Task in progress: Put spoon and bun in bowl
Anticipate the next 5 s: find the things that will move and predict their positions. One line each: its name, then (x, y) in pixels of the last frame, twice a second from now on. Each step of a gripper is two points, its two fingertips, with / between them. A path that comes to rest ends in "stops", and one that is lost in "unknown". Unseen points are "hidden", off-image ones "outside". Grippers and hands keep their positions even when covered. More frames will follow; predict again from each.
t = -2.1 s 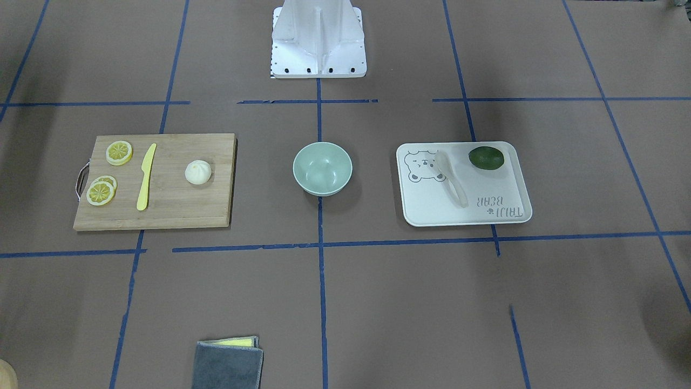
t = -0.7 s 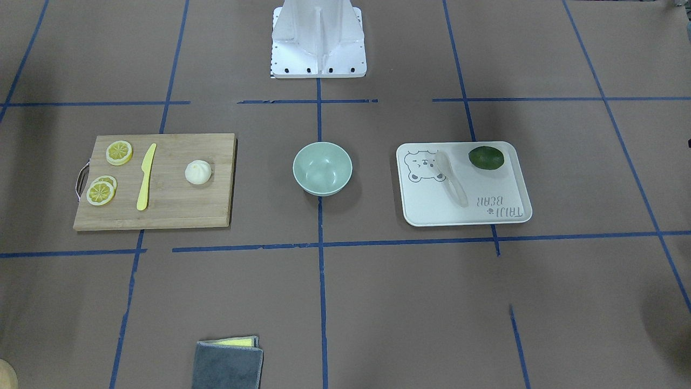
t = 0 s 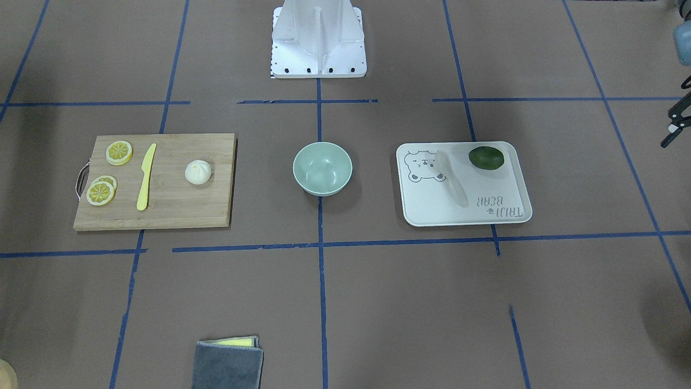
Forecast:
white spoon: (451, 178) (451, 178) (451, 178) (451, 178) (451, 178) (451, 178) (451, 178) (420, 176) (382, 174) (343, 172) (340, 175)
robot's left gripper: outside/(650, 153) (607, 196)/(561, 175) (535, 184)/(497, 180) (480, 188)/(455, 190) (469, 191)/(446, 193) (469, 193)/(450, 195) (465, 196)/(458, 197) (456, 192)/(450, 193) (416, 184)/(409, 186) (356, 181)/(350, 185) (345, 176)/(339, 180)

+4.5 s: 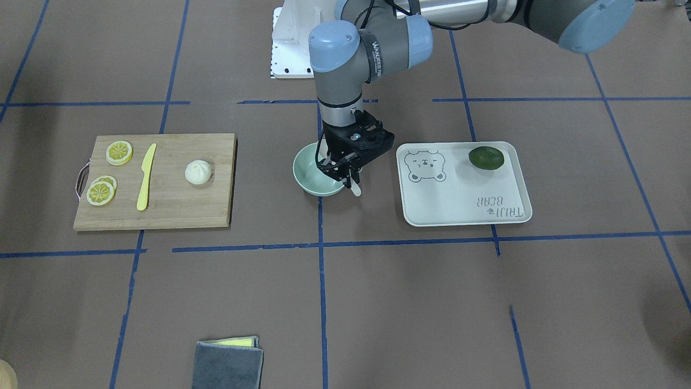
robot's left gripper: (356, 181)/(350, 185) (345, 176)/(339, 180) (347, 176)/(339, 181) (365, 163)/(334, 175) (430, 160)/(386, 158) (610, 184)/(553, 168) outside/(690, 174) outside outside stops
robot's right gripper: outside outside outside outside outside outside outside outside (97, 138)/(50, 153) (190, 161)/(149, 174) (208, 165)/(169, 175)

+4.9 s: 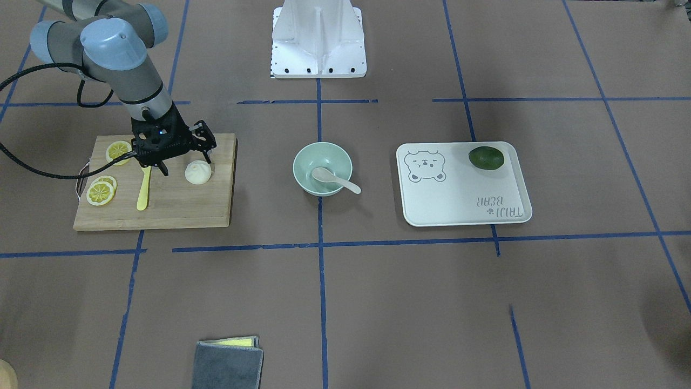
round white bun: (198, 172) (206, 172) (214, 173) (228, 172) (272, 167) (316, 163) (326, 164) stops
robot's right gripper: (208, 164)/(168, 175) (211, 166)/(175, 176) (202, 172)/(192, 175) (226, 171)/(223, 172) (295, 156)/(293, 157) (332, 162)/(329, 162) (328, 164)/(326, 164) (333, 164)/(319, 165) (304, 172)/(262, 178) (169, 196)/(118, 210) outside

